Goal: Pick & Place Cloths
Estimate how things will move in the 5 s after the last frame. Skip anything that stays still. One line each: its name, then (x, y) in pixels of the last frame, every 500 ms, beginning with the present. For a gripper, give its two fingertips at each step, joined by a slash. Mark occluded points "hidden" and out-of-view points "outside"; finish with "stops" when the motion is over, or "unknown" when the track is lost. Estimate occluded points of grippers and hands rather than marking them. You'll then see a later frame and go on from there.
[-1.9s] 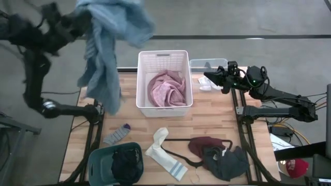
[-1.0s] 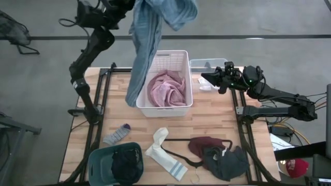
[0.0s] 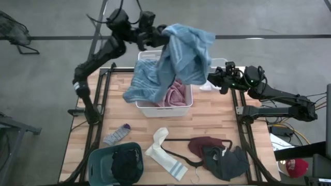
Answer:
blue striped shirt: (173, 65) (166, 70) (159, 75) (153, 80) stops
robot's left gripper: (173, 40)/(173, 40) (154, 62)/(155, 62) (156, 86)/(156, 87) (141, 85)/(141, 87) (124, 98)/(127, 98) (127, 96)/(129, 96) (136, 90)/(137, 89) (133, 80)/(133, 80) (129, 78)/(129, 78) (130, 82)/(131, 80) (134, 78)/(133, 76)

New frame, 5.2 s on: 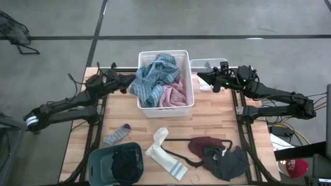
robot's left gripper: (135, 76)/(135, 74) (131, 71)/(131, 70) (129, 84)/(130, 83) (136, 89)/(137, 87) (137, 81)/(137, 80) (134, 74)/(134, 74) (129, 83)/(130, 83) (132, 87)/(134, 84) (139, 84)/(139, 83) (143, 83)/(143, 83) (149, 80)/(149, 80)
robot's right gripper: (197, 74)/(197, 74) (196, 75)/(196, 75) (196, 75)/(196, 75) (196, 75)/(196, 75) (196, 75)/(196, 75) (196, 75)/(196, 75) (196, 75)/(196, 75) (193, 76)/(193, 76) (193, 76)/(193, 76) (193, 77)/(193, 77) (192, 81)/(192, 81)

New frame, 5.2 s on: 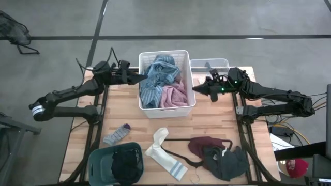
dark navy garment: (226, 163) (226, 163) (226, 163) (226, 163) (226, 163) (222, 161) (205, 142) (189, 114) (179, 85) (169, 67) (164, 72)
robot's left gripper: (147, 76)/(147, 76) (145, 72)/(145, 72) (146, 72)/(146, 72) (146, 73)/(146, 73) (147, 71)/(146, 71) (148, 73)/(148, 73) (148, 76)/(148, 76) (144, 69)/(143, 69) (155, 66)/(151, 70) (163, 70)/(160, 75) (163, 73)/(160, 77)
robot's right gripper: (192, 89)/(192, 89) (202, 125)/(202, 125) (221, 149)/(221, 149) (225, 160)/(227, 155) (226, 160)/(227, 157) (226, 159)/(226, 159) (208, 139)/(208, 139) (196, 113)/(196, 113) (181, 79)/(180, 79) (162, 70)/(162, 70) (157, 71)/(157, 71)

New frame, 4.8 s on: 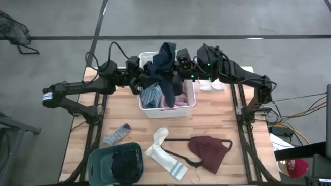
dark navy garment: (164, 72) (163, 73) (151, 83) (128, 123) (118, 148) (118, 158) (119, 160) stops
robot's left gripper: (164, 73)/(160, 77) (161, 76)/(161, 77) (144, 85)/(143, 86) (124, 119)/(123, 119) (115, 148)/(115, 148) (115, 160)/(116, 161) (115, 159)/(116, 162) (113, 156)/(116, 159) (127, 136)/(130, 140) (116, 124)/(121, 128) (119, 129)/(124, 132)
robot's right gripper: (156, 72)/(156, 72) (159, 73)/(160, 72) (171, 79)/(172, 73) (170, 83)/(172, 75) (169, 84)/(171, 78) (170, 84)/(171, 79) (170, 83)/(171, 79) stops

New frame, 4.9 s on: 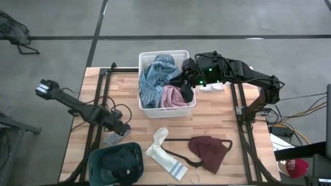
gray sock with purple toe: (117, 134) (116, 135) (126, 127) (131, 103) (139, 88) (147, 87) (154, 89) (158, 90) (165, 88) (192, 75) (220, 61)
robot's left gripper: (118, 128)/(123, 131) (117, 129)/(121, 131) (126, 124)/(127, 124) (132, 97)/(132, 98) (136, 82)/(136, 82) (148, 80)/(148, 80) (155, 82)/(155, 82) (155, 84)/(155, 84) (152, 82)/(151, 84) (154, 86)/(153, 90) (155, 79)/(153, 83)
robot's right gripper: (170, 83)/(170, 81) (169, 84)/(170, 82) (168, 86)/(169, 85) (165, 87)/(165, 87) (158, 90)/(158, 88) (157, 90)/(158, 84) (157, 90)/(158, 85) (158, 88)/(158, 87) (164, 82)/(164, 82) (186, 75)/(186, 75) (218, 58)/(218, 58)

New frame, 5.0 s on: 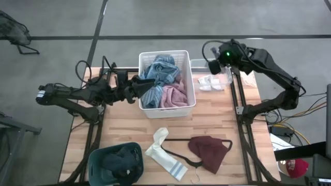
gray sock with purple toe: (220, 61) (219, 72) (218, 75) stops
white sock with blue stripes: (164, 156) (164, 156) (164, 156) (164, 156) (164, 156) (164, 156) (164, 156) (164, 156) (164, 156) (167, 157) (173, 152)
robot's left gripper: (155, 79)/(153, 83) (155, 81)/(154, 84) (158, 89)/(158, 92) (157, 104)/(158, 109) (166, 122)/(167, 128) (159, 140)/(162, 145) (157, 141)/(162, 146) (155, 138)/(159, 142) (155, 137)/(159, 140) (160, 140)/(160, 140) (172, 131)/(172, 131)
robot's right gripper: (218, 58)/(218, 58) (217, 67)/(218, 66) (207, 78)/(212, 74) (204, 71)/(208, 69) (200, 77)/(202, 74) (200, 86)/(201, 83) (201, 87)/(202, 86) (200, 87)/(200, 86) (197, 88)/(197, 86) (196, 86)/(196, 85) (196, 85)/(196, 85)

